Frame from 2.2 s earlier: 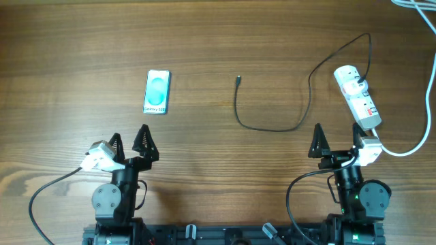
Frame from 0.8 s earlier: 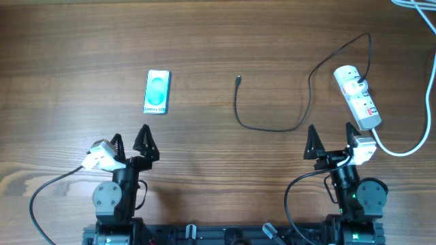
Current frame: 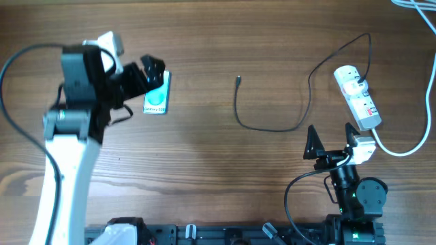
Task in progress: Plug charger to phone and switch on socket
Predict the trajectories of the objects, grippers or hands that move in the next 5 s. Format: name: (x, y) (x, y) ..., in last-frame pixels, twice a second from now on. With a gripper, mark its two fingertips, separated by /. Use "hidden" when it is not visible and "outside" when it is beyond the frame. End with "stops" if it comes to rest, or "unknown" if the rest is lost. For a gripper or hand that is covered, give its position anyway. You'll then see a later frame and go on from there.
blue Galaxy S25 phone: (157, 92) (157, 92) (157, 92) (156, 92) (154, 92) (154, 94) (157, 94) (162, 92) (179, 87) (202, 80) (208, 76)
robot's left gripper: (132, 79)/(163, 68) (137, 62)/(171, 56) (147, 80)/(177, 79) (144, 93)/(173, 91) (140, 97)/(168, 94) (145, 97)/(165, 94) (145, 95)/(165, 93) (154, 96)/(173, 90) (171, 94)/(187, 83) (203, 84)/(209, 64) (206, 82)/(210, 59)
robot's right gripper: (311, 126)/(345, 124) (311, 126)/(345, 124) (311, 126)/(345, 124) (311, 126)/(345, 124) (311, 126)/(345, 124) (311, 126)/(345, 124) (311, 126)/(345, 124) (293, 133)/(321, 124) (287, 121)/(310, 115) stops

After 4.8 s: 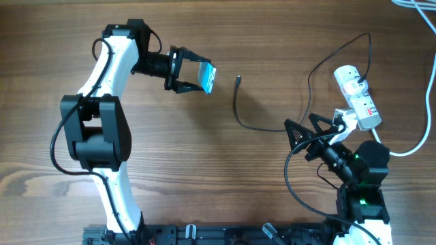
blue Galaxy S25 phone: (207, 77) (208, 74) (207, 78) (203, 87) (207, 91) (213, 93) (214, 91) (216, 87) (218, 76) (219, 64) (248, 43)
robot's left gripper: (205, 85)/(209, 63) (206, 82)/(210, 59) (205, 84)/(210, 62) (199, 96)/(208, 78) (205, 100)/(215, 82) (209, 102)/(220, 84) (209, 101)/(220, 83) (207, 105)/(224, 76) (193, 96)/(208, 66) (196, 81)/(207, 55) (206, 65)/(209, 42)
robot's right gripper: (287, 121)/(310, 115) (286, 123)/(309, 119) (283, 114)/(301, 115) (266, 93)/(281, 96) (215, 100)/(227, 104) (213, 99)/(219, 101) (217, 100)/(217, 100) (217, 93)/(218, 93) (223, 87)/(223, 87) (224, 71)/(224, 72) (250, 54)/(250, 55)

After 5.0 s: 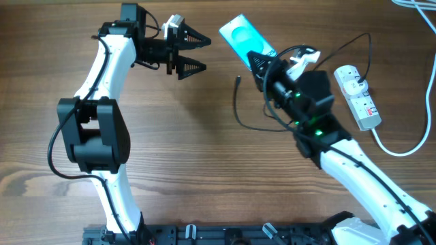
blue Galaxy S25 phone: (248, 43) (234, 47) (234, 46) (233, 45) (229, 47) (213, 54) (200, 64) (165, 58) (150, 56) stops
robot's left gripper: (206, 65)/(209, 42) (224, 45)/(227, 27) (234, 43)/(237, 36) (236, 39)/(236, 38) (235, 40)/(235, 39) (209, 52)/(209, 51) (201, 60)/(201, 60) (152, 50)/(152, 49) stops
robot's right gripper: (250, 54)/(250, 55) (232, 55)/(232, 56) (232, 55)/(232, 55) (231, 52)/(231, 53) (233, 42)/(229, 60) (223, 52)/(236, 72) (244, 94)/(273, 105) (241, 108)/(262, 110) (228, 86)/(243, 87) (229, 82)/(237, 83) (234, 85)/(239, 86)

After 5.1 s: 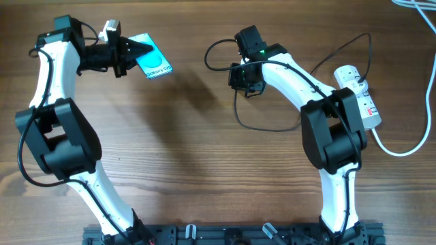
blue Galaxy S25 phone: (150, 56) (150, 56) (150, 56) (156, 56) (160, 50) (178, 58) stops
black charger cable: (308, 95) (308, 95) (300, 90) (290, 95) (278, 101) stops
robot's left gripper: (152, 50)/(152, 49) (152, 50)/(152, 49) (152, 50)/(152, 49) (159, 51)/(159, 50) (165, 42)/(164, 42) (182, 51)/(182, 50) stops
robot's right gripper: (234, 85)/(239, 86) (236, 88)/(236, 88) (223, 78)/(223, 78) (209, 92)/(209, 92) (188, 107)/(188, 106) (194, 102)/(194, 102) stops

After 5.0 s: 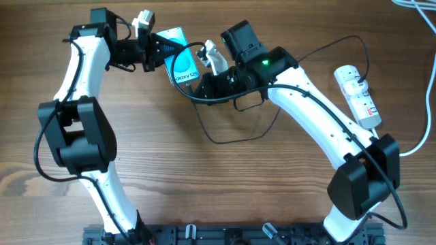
blue Galaxy S25 phone: (178, 56) (178, 56) (177, 56) (177, 55) (177, 55) (177, 55) (178, 55) (178, 55) (178, 55) (178, 56) (157, 59)
robot's left gripper: (182, 49)/(182, 48) (182, 50)/(182, 49) (182, 48)/(182, 48) (182, 48)/(182, 48) (183, 48)/(183, 48) (183, 48)/(183, 48) (183, 48)/(183, 48) (183, 48)/(183, 48) (183, 49)/(183, 48) (183, 49)/(183, 48) (137, 55)/(138, 55)
robot's right gripper: (193, 100)/(193, 100) (193, 100)/(193, 100) (193, 100)/(193, 99) (193, 99)/(193, 99) (194, 98)/(194, 98) (194, 98)/(194, 98) (193, 99)/(193, 99) (193, 99)/(193, 99) (193, 99)/(193, 99) (191, 102)/(191, 102) (190, 91)/(205, 87)

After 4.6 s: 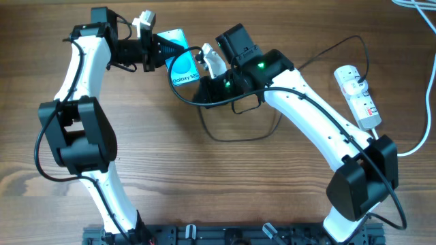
blue Galaxy S25 phone: (178, 57) (153, 60) (137, 61) (139, 60) (141, 60) (140, 59) (131, 59) (126, 59) stops
robot's left gripper: (183, 50)/(183, 50) (135, 56)/(135, 55) (138, 56)/(139, 55) (139, 56)/(139, 56) (139, 57)/(139, 56) (149, 51)/(149, 51) (128, 52)/(128, 52) (128, 52)/(128, 52) (128, 53)/(129, 52) (128, 53)/(129, 53) (130, 48)/(130, 47)
robot's right gripper: (194, 102)/(194, 102) (191, 90)/(204, 87) (194, 101)/(203, 98) (200, 106)/(202, 105) (191, 102)/(191, 102) (187, 108)/(187, 108) (184, 101)/(199, 98) (188, 86)/(197, 83) (185, 93)/(191, 92) (189, 94)/(189, 94) (178, 98)/(178, 98)

